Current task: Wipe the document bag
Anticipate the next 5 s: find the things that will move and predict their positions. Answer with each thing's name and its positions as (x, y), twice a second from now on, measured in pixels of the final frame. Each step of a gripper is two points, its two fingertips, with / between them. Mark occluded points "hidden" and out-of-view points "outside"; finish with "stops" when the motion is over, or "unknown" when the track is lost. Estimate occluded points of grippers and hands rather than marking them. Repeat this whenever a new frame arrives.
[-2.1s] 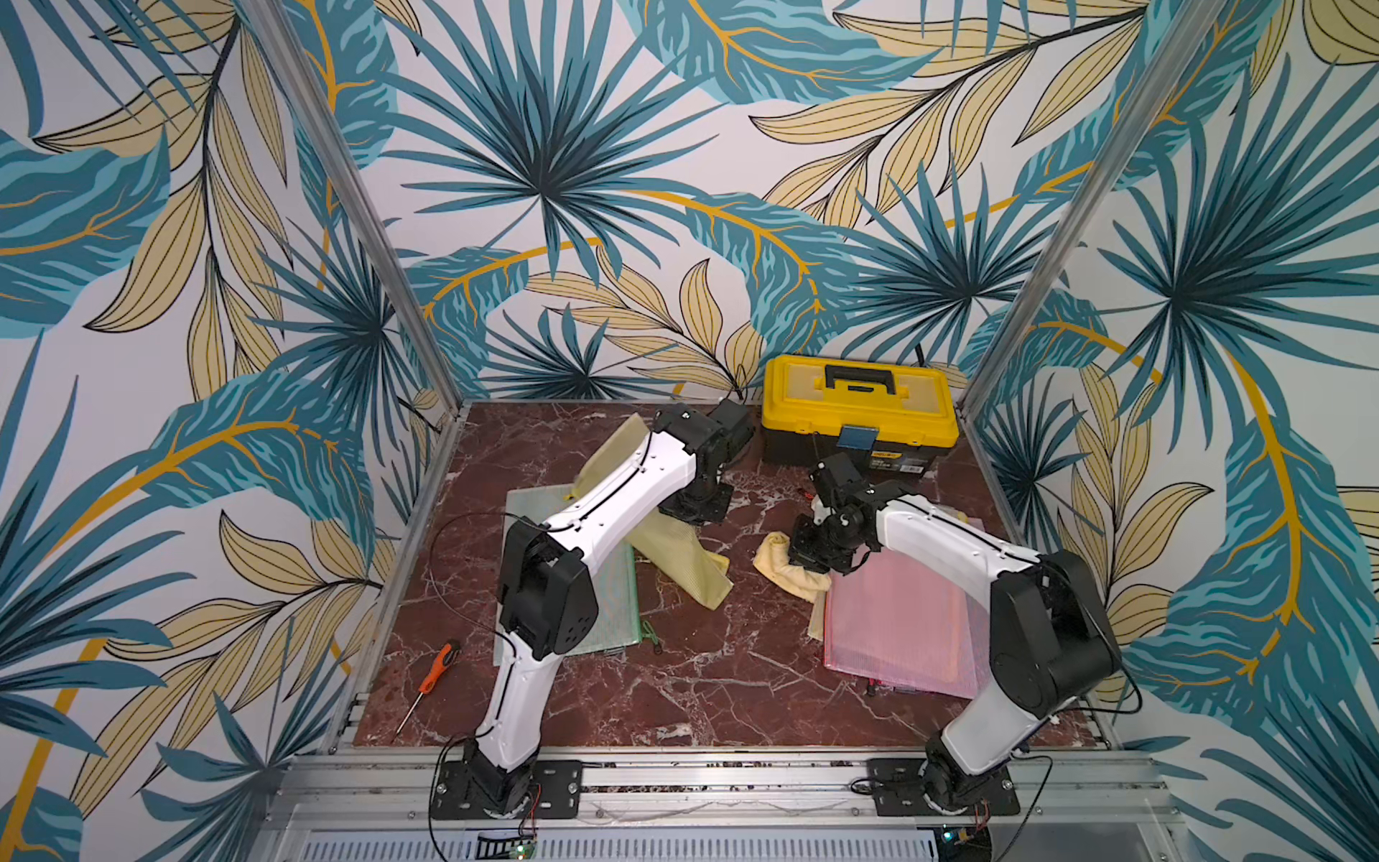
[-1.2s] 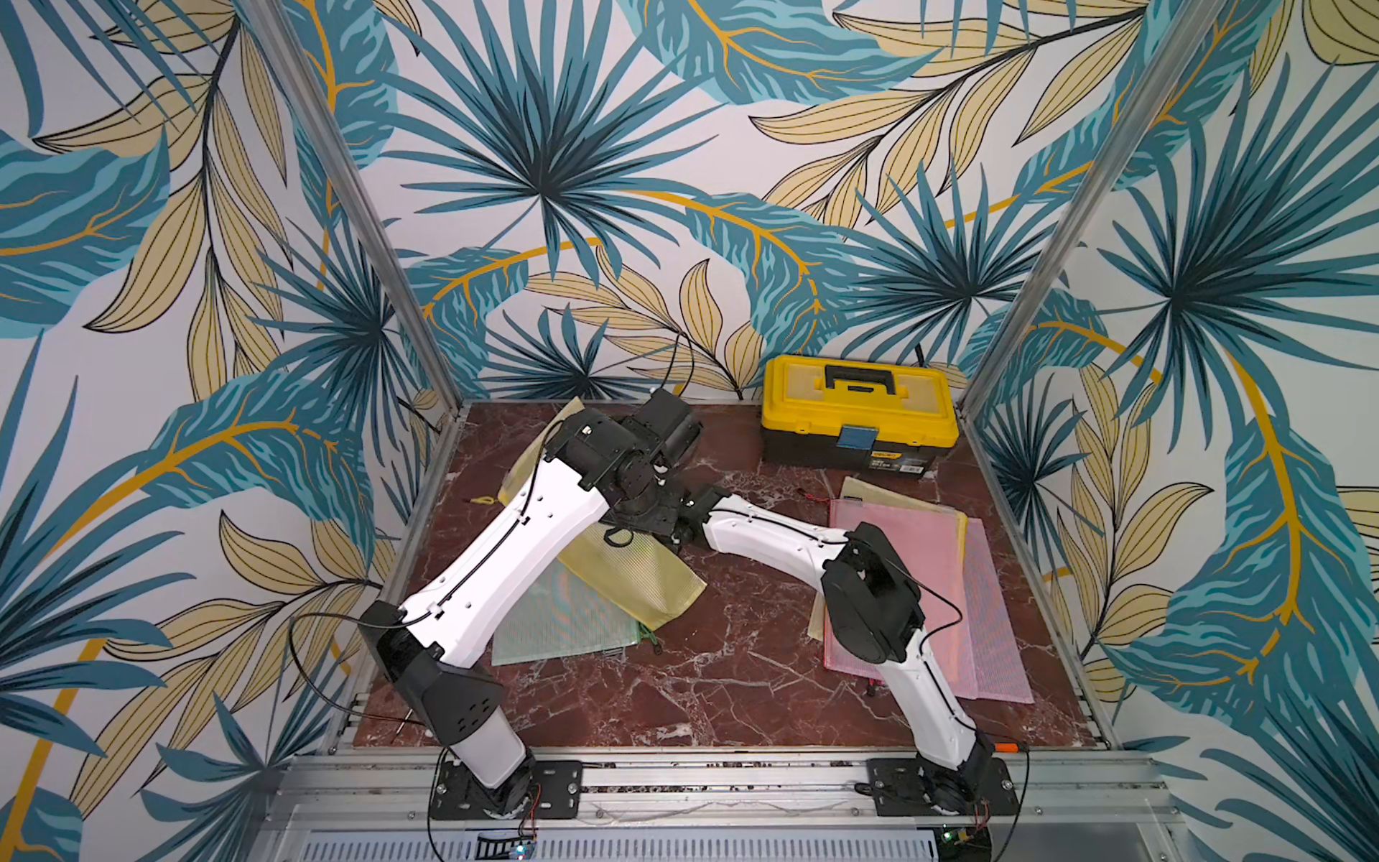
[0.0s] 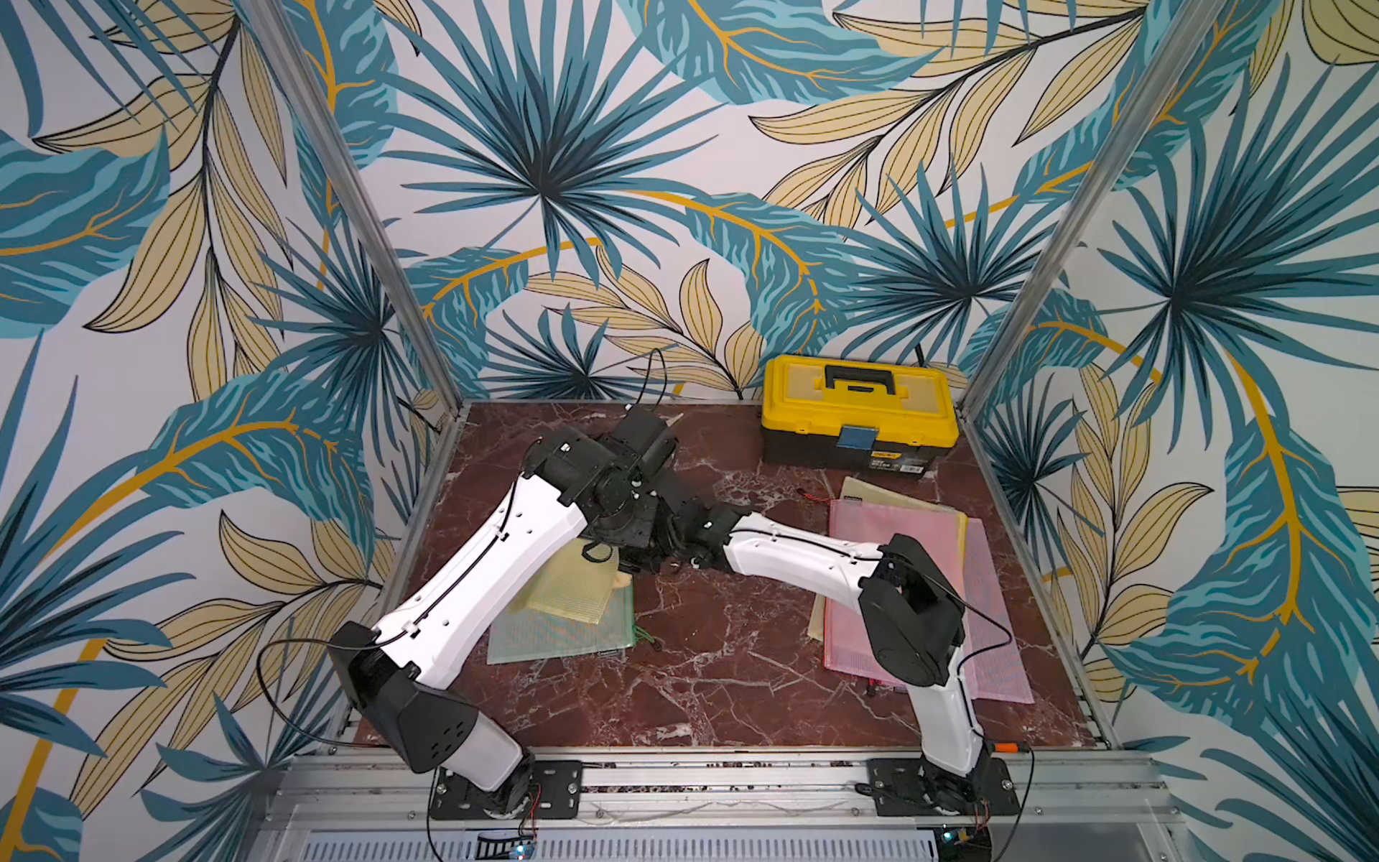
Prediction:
yellow mesh document bag: (578, 550) (619, 559) (663, 569) (681, 571) (681, 567) (683, 565) (698, 578) (717, 595) stops
green mesh document bag: (565, 571) (565, 571) (565, 571) (565, 571) (565, 571) (565, 571) (578, 574) stops
pale yellow cloth: hidden hidden (810, 582) (779, 585) (730, 591) (730, 593) (720, 574) (707, 552) (698, 560) (743, 588) (765, 614)
robot's left gripper: (622, 531)/(623, 531) (651, 571)/(651, 572) (738, 548)/(772, 550) (622, 537)/(669, 528) (611, 566)/(635, 557) (619, 563)/(626, 561) (639, 574)/(639, 574) (656, 587)/(657, 586) (654, 588)/(655, 588) (654, 577)/(654, 577) (654, 572)/(654, 572)
robot's right gripper: (586, 559)/(589, 560) (709, 610)/(713, 612) (815, 574)/(820, 576) (751, 576)/(755, 577) (730, 586)/(734, 587) (730, 590)/(734, 591) (711, 558)/(715, 558) (707, 544)/(711, 545) (700, 555)/(704, 556) (743, 580)/(747, 581) (764, 611)/(768, 613)

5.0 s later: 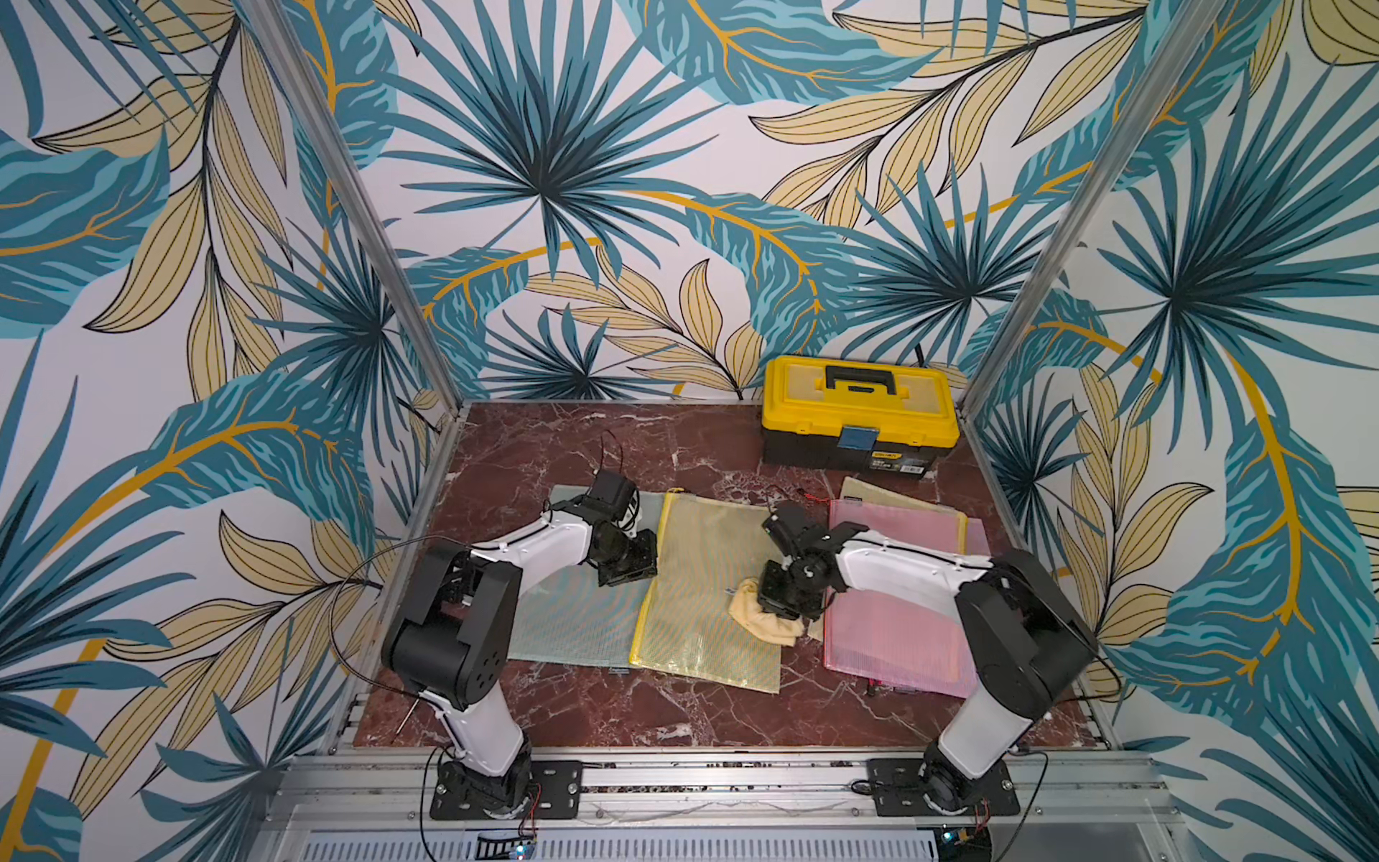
yellow mesh document bag: (711, 590) (702, 567) (700, 545) (740, 507) (879, 543) (878, 555) (876, 566) stops
green mesh document bag: (586, 575) (586, 575) (588, 575) (593, 575) (595, 575) (599, 575) (604, 575) (620, 575) (672, 575) (690, 582) (704, 584)
pale yellow cloth: (765, 614) (664, 640) (785, 603) (833, 513) (931, 517) (827, 544) (723, 571) (652, 592) (705, 590) (727, 595) (730, 597)
robot's left gripper: (654, 572)/(654, 572) (644, 561)/(644, 561) (642, 557)/(643, 557) (738, 477)/(739, 477) (828, 510)/(829, 510) (720, 538)/(772, 533) (521, 580)/(567, 546) (524, 577)/(568, 544) (592, 586)/(631, 568) (626, 584)/(656, 570) (657, 590)/(681, 575)
robot's right gripper: (764, 611)/(768, 613) (665, 631)/(670, 632) (794, 635)/(798, 637) (866, 500)/(870, 502) (947, 522)/(952, 525) (846, 534)/(851, 536) (643, 553)/(647, 553) (655, 590)/(659, 591) (701, 587)/(705, 588) (724, 592)/(727, 592) (721, 593)/(724, 593)

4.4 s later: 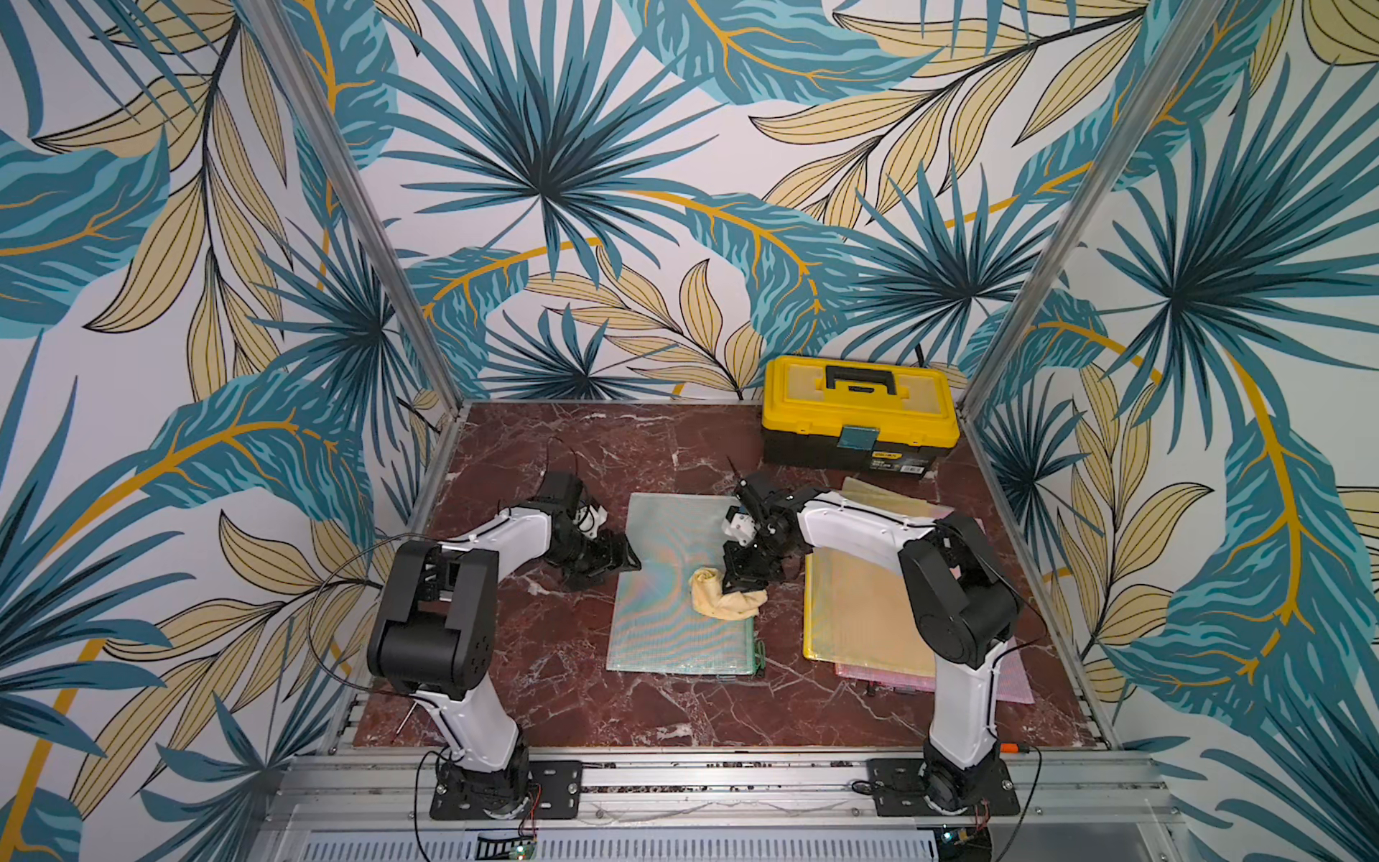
green mesh document bag: (687, 582) (701, 583) (715, 585) (724, 586) (730, 584) (736, 582) (745, 580) (745, 578) (732, 575) (722, 577) (715, 582)
pale yellow cloth: (726, 595) (729, 596) (733, 598) (754, 580) (759, 585) stops
robot's left gripper: (609, 582)/(641, 568) (651, 589)/(676, 573) (674, 598)/(699, 584) (636, 587)/(669, 573) (664, 590)/(695, 579) (691, 592)/(719, 579) (719, 597)/(746, 583) (715, 582)/(738, 566) (704, 569)/(723, 555) (704, 572)/(712, 566) (678, 597)/(679, 597)
robot's right gripper: (722, 591)/(726, 591) (722, 592)/(725, 593) (719, 596)/(723, 596) (751, 576)/(755, 576) (772, 587)/(775, 587) (763, 588)/(767, 589) stops

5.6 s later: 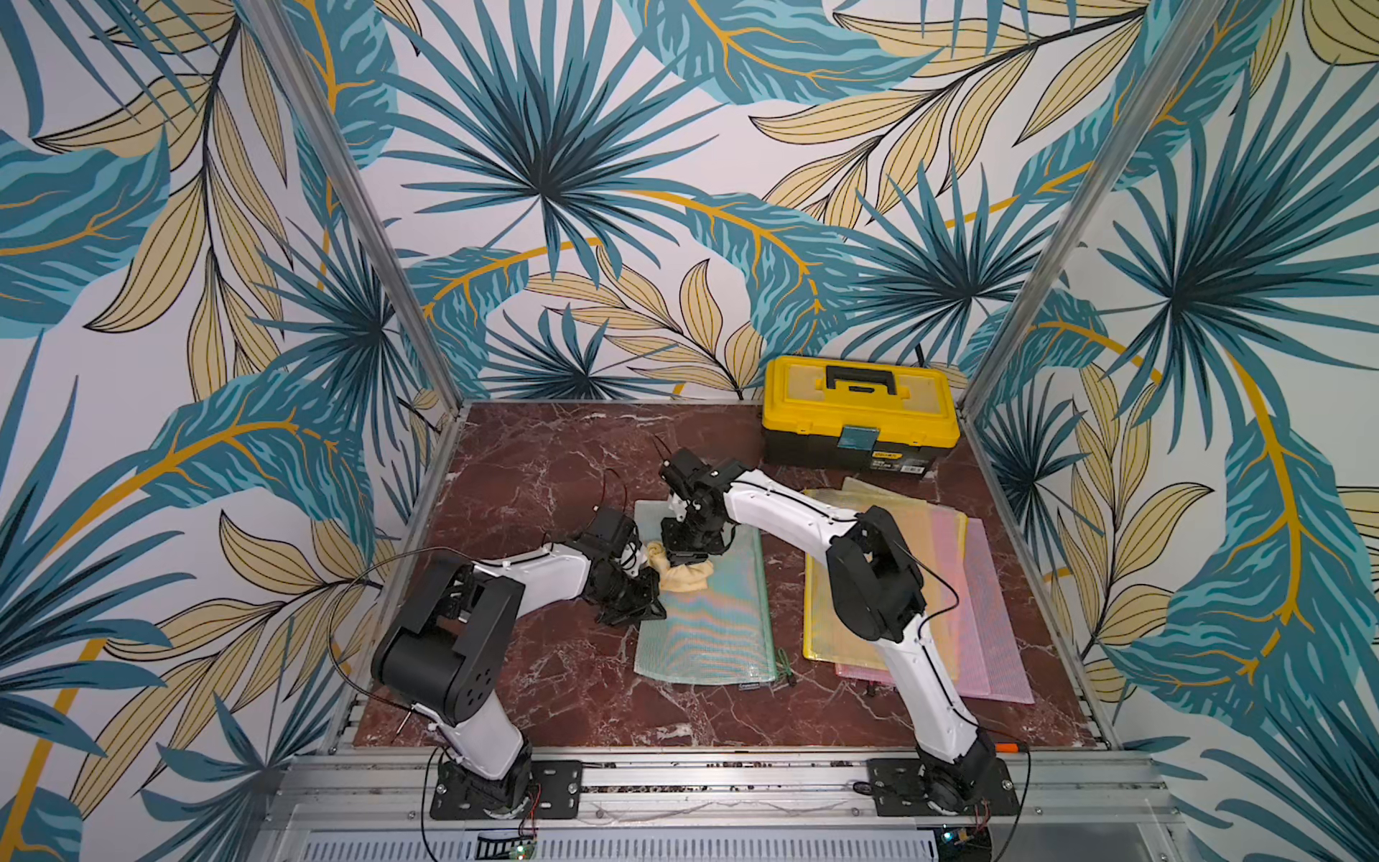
green mesh document bag: (702, 590) (702, 585) (701, 580) (700, 575) (699, 564) stops
pale yellow cloth: (677, 567) (694, 572) (711, 577) (728, 582) (702, 604) (729, 604) (762, 626) (743, 604) (732, 574) (712, 546) (720, 536)
robot's right gripper: (672, 562)/(676, 562) (726, 519)/(730, 520) (709, 570)/(713, 570) (728, 575)/(732, 575) (764, 597)/(768, 599) (676, 607)/(680, 608) (748, 624)/(752, 625) (742, 629)/(746, 631) (675, 557)/(679, 558) (766, 534)/(770, 536) (704, 526)/(708, 527)

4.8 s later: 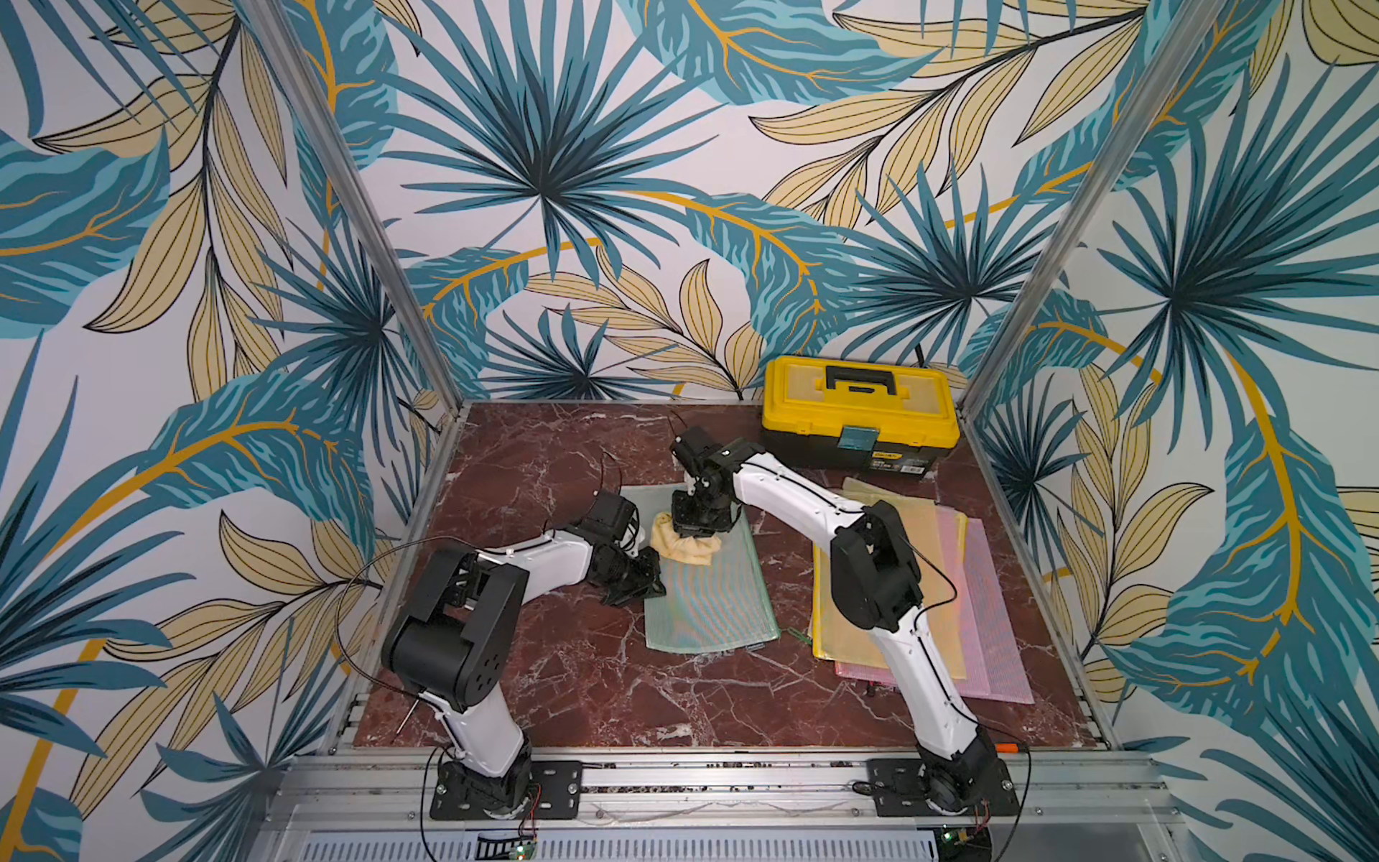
green mesh document bag: (700, 565) (677, 550) (545, 509) (593, 523) (670, 552) (679, 558) (693, 557) (706, 556) (736, 566) (748, 573) (749, 573)
pale yellow cloth: (685, 541) (771, 528) (768, 538) (781, 550) (803, 560) (792, 569) (775, 577) (758, 585) (753, 585) (764, 582) (770, 580)
robot's left gripper: (664, 592)/(664, 592) (657, 578)/(657, 578) (545, 522)/(545, 522) (604, 556)/(604, 556) (702, 547)/(747, 551) (591, 502)/(629, 482) (592, 536)/(622, 519) (630, 547)/(654, 535) (662, 560)/(680, 547) (671, 577)/(692, 564) (681, 584)/(706, 574)
robot's right gripper: (684, 532)/(688, 533) (780, 516)/(785, 517) (768, 531)/(772, 532) (737, 554)/(741, 554) (809, 555)/(814, 556) (719, 563)/(724, 564) (720, 587)/(725, 588) (751, 583)/(755, 583) (751, 580)/(755, 581) (756, 579)/(761, 579) (790, 571)/(794, 571)

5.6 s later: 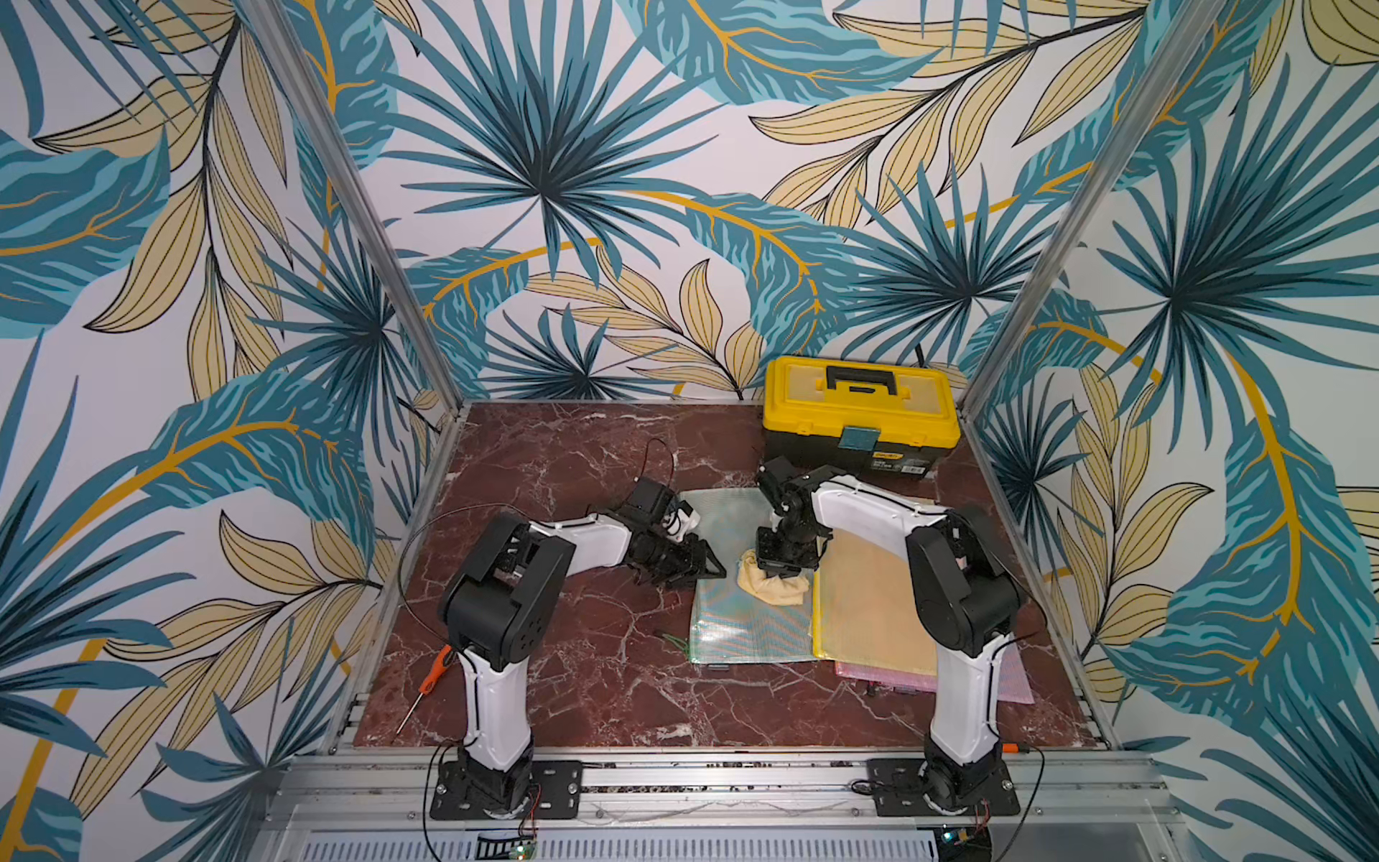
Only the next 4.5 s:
green mesh document bag: (750, 573) (748, 573) (747, 575) (743, 585) (737, 592) (731, 598) (727, 595) (724, 585) (718, 570) (713, 571)
pale yellow cloth: (773, 578) (771, 578) (761, 577) (698, 572) (729, 566) (759, 559) (763, 573) (743, 606) (753, 620) (680, 631)
robot's left gripper: (706, 584)/(725, 576) (695, 576)/(703, 572) (697, 578)/(697, 578) (681, 601)/(682, 601) (676, 602)/(677, 602) (665, 602)/(666, 602) (664, 601)/(665, 601) (663, 594)/(663, 593) (658, 584)/(658, 584) (651, 583)/(652, 582)
robot's right gripper: (768, 576)/(772, 577) (767, 578)/(771, 578) (762, 577)/(766, 578) (685, 561)/(689, 562) (726, 514)/(730, 515) (766, 544)/(770, 546) (694, 592)/(699, 593) (749, 599)/(753, 600) (737, 621)/(741, 622) (679, 625)/(683, 626)

